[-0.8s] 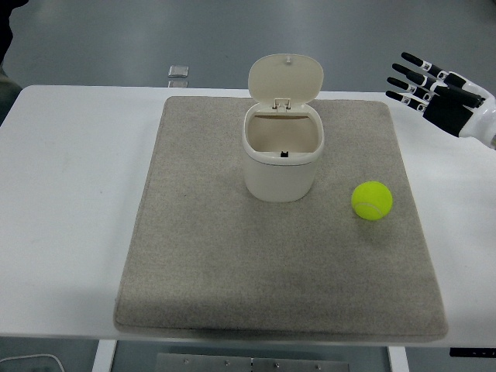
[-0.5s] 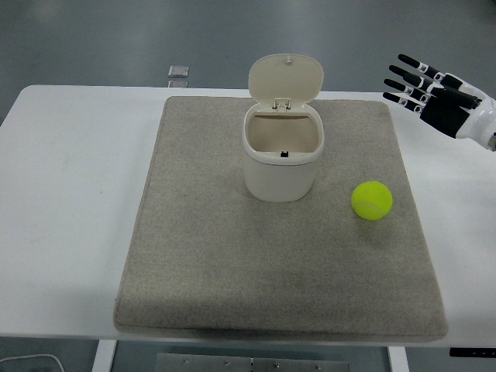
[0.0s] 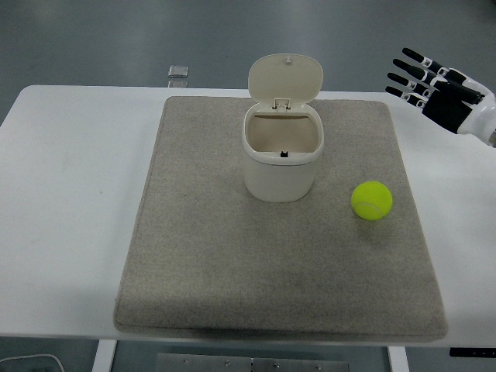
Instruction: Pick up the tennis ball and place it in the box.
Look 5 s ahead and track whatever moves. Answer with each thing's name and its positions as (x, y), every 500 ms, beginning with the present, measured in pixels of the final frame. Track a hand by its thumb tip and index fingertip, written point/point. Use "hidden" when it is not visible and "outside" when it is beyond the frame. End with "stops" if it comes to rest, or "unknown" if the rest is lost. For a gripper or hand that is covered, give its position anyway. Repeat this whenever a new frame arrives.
yellow tennis ball: (372, 201) (372, 201) (372, 201) (372, 201) (372, 201) (372, 201) (372, 201) (371, 200) (370, 196) (372, 170) (342, 130)
black and white robot hand: (436, 84)/(404, 50) (432, 89)/(400, 54) (430, 100)/(399, 63) (411, 124)/(392, 81) (396, 170)/(376, 120) (390, 206)/(362, 155) (382, 222)/(354, 173) (378, 223)/(352, 178) (375, 216)/(353, 179) (377, 191)/(354, 151) (348, 155)/(322, 108)

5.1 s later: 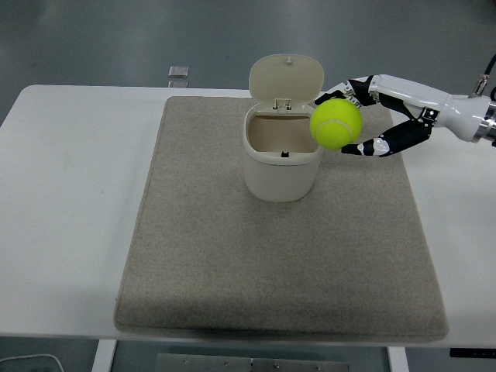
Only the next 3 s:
yellow tennis ball: (336, 124) (308, 118) (294, 117) (294, 128) (292, 146) (291, 152) (291, 152)
black and white robot hand: (342, 150)/(315, 102) (312, 142)/(290, 96) (297, 140)/(277, 95) (299, 146)/(278, 98) (330, 144)/(304, 87) (366, 124)/(349, 74) (399, 112)/(376, 73)

